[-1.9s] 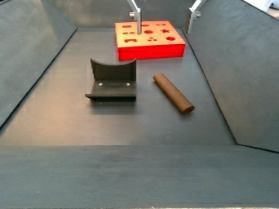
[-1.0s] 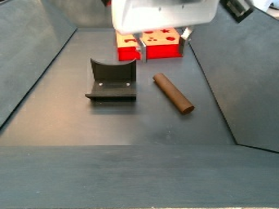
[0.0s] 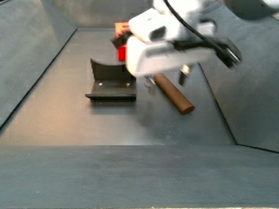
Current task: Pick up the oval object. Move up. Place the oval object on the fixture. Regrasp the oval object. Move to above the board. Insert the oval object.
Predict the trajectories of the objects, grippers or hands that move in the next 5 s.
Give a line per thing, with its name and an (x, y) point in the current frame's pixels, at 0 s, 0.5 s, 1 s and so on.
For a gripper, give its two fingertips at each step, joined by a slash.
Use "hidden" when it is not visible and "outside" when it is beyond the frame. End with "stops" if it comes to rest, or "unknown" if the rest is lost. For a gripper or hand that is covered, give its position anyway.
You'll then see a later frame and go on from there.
brown oval peg: (174, 93) (173, 93) (172, 93) (171, 91) (172, 83) (174, 68) (178, 51) (183, 30) (167, 27) (149, 27) (133, 24)
gripper: (153, 93)/(179, 85) (168, 97)/(179, 94) (168, 96)/(180, 93) (165, 95)/(177, 92) (165, 87)/(177, 85) (167, 74)/(179, 72) (169, 56)/(183, 54) (173, 33)/(188, 32) (158, 31)/(174, 31) (140, 32)/(155, 33) (129, 33)/(143, 34)

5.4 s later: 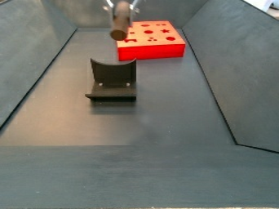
brown oval peg: (121, 21) (117, 20) (112, 20) (113, 37) (113, 56) (112, 66) stops
gripper: (112, 23)/(128, 24) (102, 21)/(119, 22) (103, 19)/(120, 19) (105, 36)/(121, 35) (106, 62)/(120, 61) (106, 71)/(119, 71) (95, 64)/(126, 65) (91, 41)/(125, 43) (100, 33)/(135, 35) (120, 33)/(155, 35) (142, 44)/(173, 48)

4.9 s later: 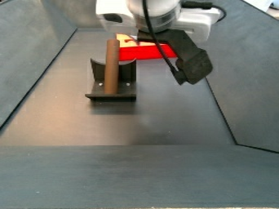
gripper: (139, 42)/(172, 45) (144, 43)/(171, 48) (146, 45)/(169, 51) (147, 48)/(165, 50) (150, 50)/(160, 45) (155, 53)/(157, 42) (157, 54)/(158, 42) (156, 54)/(159, 42) (144, 53)/(146, 40) (134, 53)/(134, 41) (127, 54)/(125, 41)

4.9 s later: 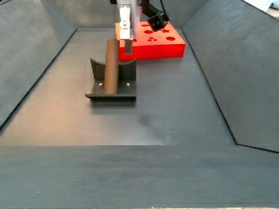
brown oval peg: (112, 67) (112, 67) (111, 65) (114, 51) (117, 28) (123, 8) (141, 0) hidden hidden hidden hidden
gripper: (129, 54)/(126, 41) (123, 54)/(119, 42) (118, 54)/(113, 41) (119, 40)/(119, 34) (123, 14)/(124, 6) outside outside outside outside outside outside

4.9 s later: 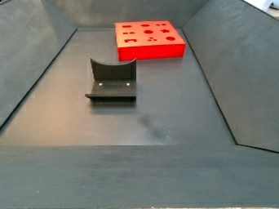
brown oval peg: hidden hidden hidden hidden hidden hidden hidden (144, 0) (142, 2) (144, 6) (144, 6)

